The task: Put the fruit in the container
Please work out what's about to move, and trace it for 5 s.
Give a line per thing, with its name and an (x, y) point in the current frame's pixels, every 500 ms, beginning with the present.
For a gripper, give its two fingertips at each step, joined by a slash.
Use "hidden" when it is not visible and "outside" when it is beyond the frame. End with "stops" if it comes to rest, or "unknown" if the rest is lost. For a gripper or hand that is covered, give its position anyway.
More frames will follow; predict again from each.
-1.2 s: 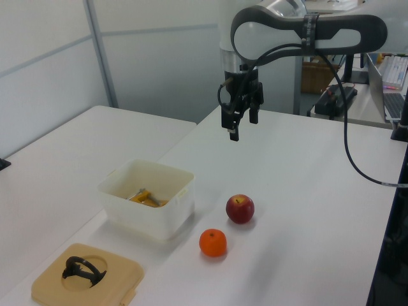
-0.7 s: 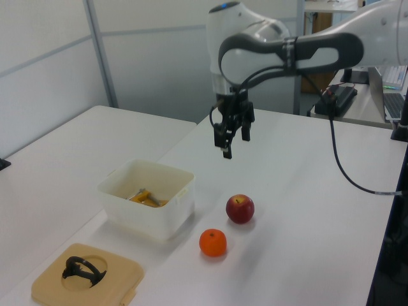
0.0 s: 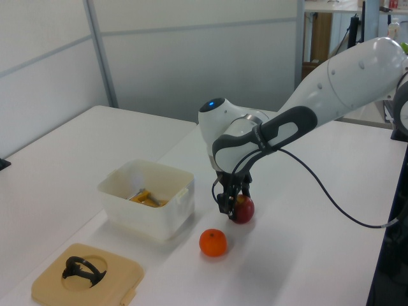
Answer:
red apple: (240, 209) (240, 200) (198, 146) (164, 166) (173, 194) stops
orange: (213, 243) (213, 243) (213, 243) (213, 243) (213, 243) (213, 243) (210, 229) (191, 189) (169, 172) hidden hidden
gripper: (247, 199)/(234, 219) (246, 194)/(234, 211) (207, 140)/(192, 156) (171, 159)/(157, 176) (201, 181)/(188, 202) (219, 223)/(210, 247) (214, 231)/(207, 251) (197, 178)/(187, 197) (168, 163)/(153, 178) (178, 164)/(159, 182) (228, 149)/(210, 167)

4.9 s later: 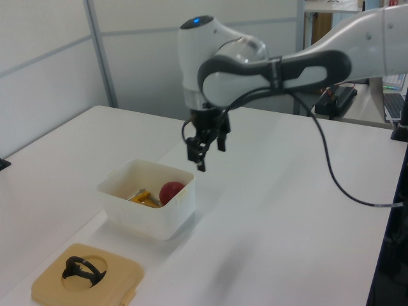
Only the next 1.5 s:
gripper: (221, 151)/(202, 170) (249, 139)/(231, 157) (249, 135)/(230, 152) (248, 133)/(229, 150)

